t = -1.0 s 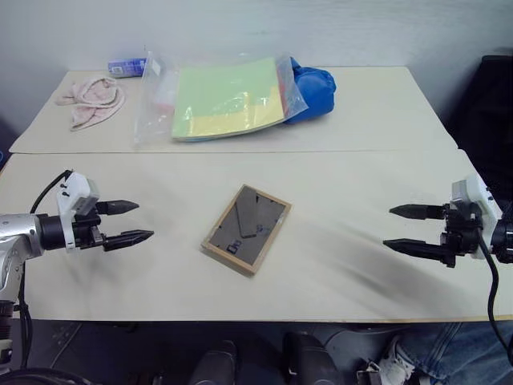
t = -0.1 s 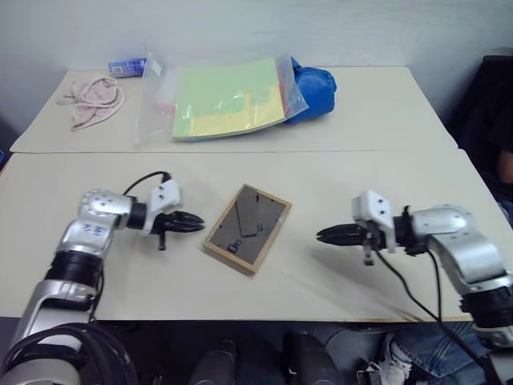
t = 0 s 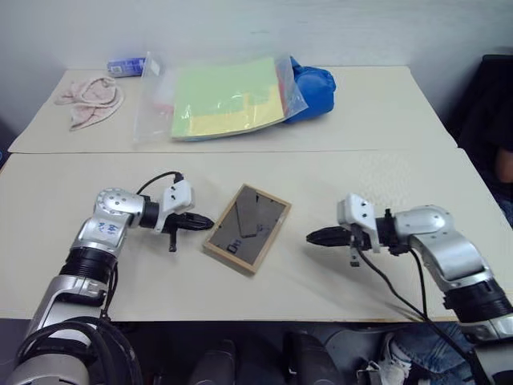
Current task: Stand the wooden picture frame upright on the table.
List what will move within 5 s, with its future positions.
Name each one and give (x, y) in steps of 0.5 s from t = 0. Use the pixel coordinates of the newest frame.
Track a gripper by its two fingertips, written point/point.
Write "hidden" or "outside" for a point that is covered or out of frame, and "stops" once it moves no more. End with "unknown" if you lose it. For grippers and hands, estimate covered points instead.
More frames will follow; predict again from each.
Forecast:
wooden picture frame: (247, 229) (269, 238) (269, 238) (281, 233) (276, 237) (274, 233) (273, 231) (276, 213) (280, 207) (277, 203) (278, 197)
left gripper: (214, 224)/(213, 225) (238, 253)/(238, 252) (221, 258)/(223, 257) (255, 251)/(263, 247) (250, 251)/(254, 249) (263, 256)/(272, 252) (258, 255)/(264, 253) (258, 242)/(263, 239) (260, 238)/(265, 236) (257, 234)/(262, 232) (258, 229)/(263, 226)
right gripper: (306, 237)/(306, 239) (297, 221)/(297, 224) (310, 235)/(311, 237) (311, 235)/(312, 237) (321, 249)/(322, 251) (300, 259)/(301, 261) (304, 255)/(305, 257) (299, 201)/(294, 224) (297, 181)/(285, 218) (317, 176)/(314, 213) (285, 168)/(287, 186)

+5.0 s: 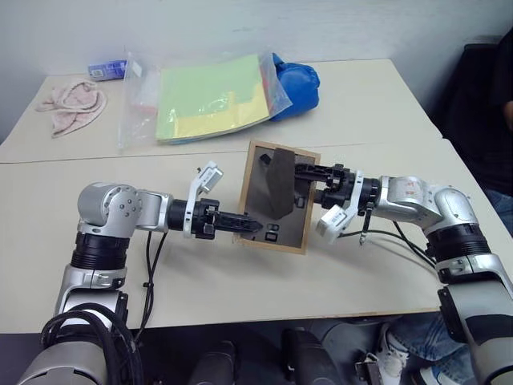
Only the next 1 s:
wooden picture frame: (278, 197) (271, 190) (245, 159)
left gripper: (258, 229)/(263, 226) (204, 217)/(212, 216) (182, 188)/(202, 224)
right gripper: (285, 168)/(287, 186) (284, 168)/(286, 176) (252, 180)/(244, 191)

